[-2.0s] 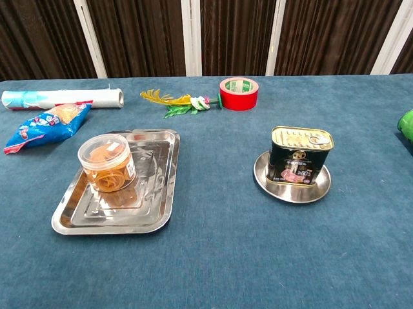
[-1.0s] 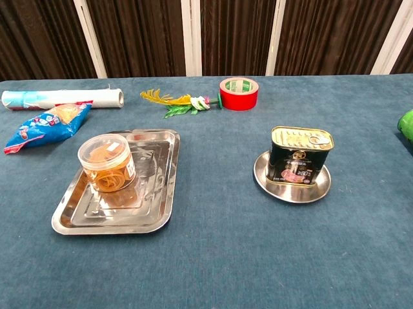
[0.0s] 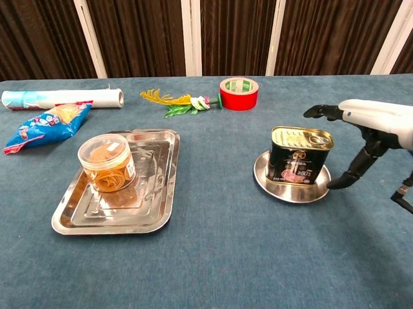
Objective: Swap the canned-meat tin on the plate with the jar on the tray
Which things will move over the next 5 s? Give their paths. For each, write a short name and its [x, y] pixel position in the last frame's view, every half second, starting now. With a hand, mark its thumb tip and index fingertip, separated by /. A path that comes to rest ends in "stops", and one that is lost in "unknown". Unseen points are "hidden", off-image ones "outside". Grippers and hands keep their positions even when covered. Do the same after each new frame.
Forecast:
black and gold canned-meat tin: [299, 156] [299, 160] [288, 145] [233, 132] [199, 134] [200, 134] [211, 135] [216, 136] stops
right robot hand: [327, 186]/[304, 115] [308, 173]/[300, 133] [289, 156]/[290, 119] [234, 141]/[233, 103] [200, 141]/[200, 105] [200, 143]/[199, 106] [209, 144]/[203, 103] [243, 133]/[230, 79] [371, 134]/[354, 52] outside outside

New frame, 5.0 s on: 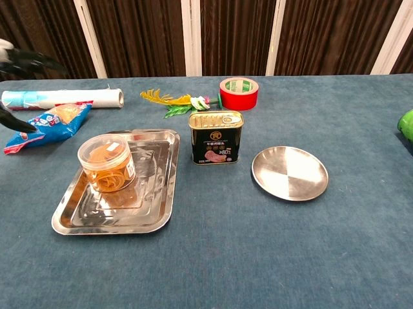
clear jar of orange rubber bands: [107, 163] [107, 163] [107, 163] [109, 154] [161, 134] [221, 168] [216, 184] [218, 183] [215, 192] stops
left robot hand: [35, 130]/[65, 70] [88, 170]/[118, 116] [101, 183]/[130, 136] [105, 165]/[128, 130] [154, 148]/[183, 103] [218, 183]/[243, 141] [214, 200]/[239, 159] [215, 200]/[242, 155] [210, 207]/[243, 151] [228, 158]/[258, 88] [210, 119]/[223, 61]

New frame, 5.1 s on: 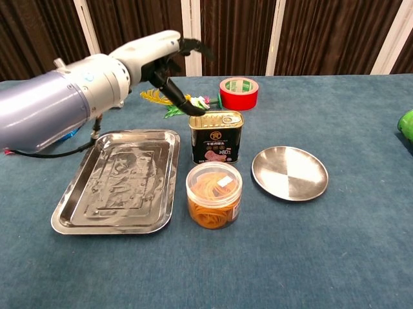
black and gold canned-meat tin: [216, 137] [216, 137] [217, 136] [219, 134] [191, 92] [148, 124] [133, 150] [132, 154] stops
left robot hand: [205, 113]/[214, 59] [199, 146]/[206, 98] [204, 154]/[209, 109] [207, 152]/[210, 111] [179, 112]/[178, 65] [136, 142]/[139, 98] [120, 168]/[129, 123] [109, 171]/[126, 114] [66, 124]/[84, 58] outside outside
right robot hand: outside outside outside outside outside outside outside outside outside [412, 180]/[395, 95] [317, 214]/[265, 121]

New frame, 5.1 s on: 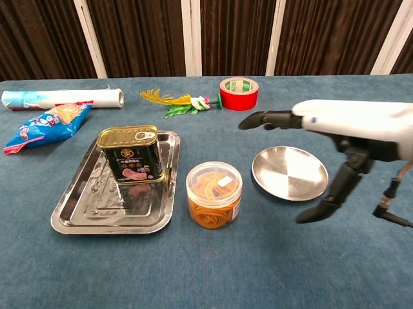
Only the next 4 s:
clear jar of orange rubber bands: [214, 195] [214, 195] [214, 195] [215, 200] [227, 186] [267, 160] [293, 158] [299, 167] [299, 167]
right robot hand: [297, 220]/[239, 127] [241, 221]/[199, 139] [230, 221]/[194, 147] [220, 224]/[192, 165] [228, 207]/[207, 157] [268, 178]/[249, 132] [299, 172]/[276, 121] [311, 180]/[281, 118] outside

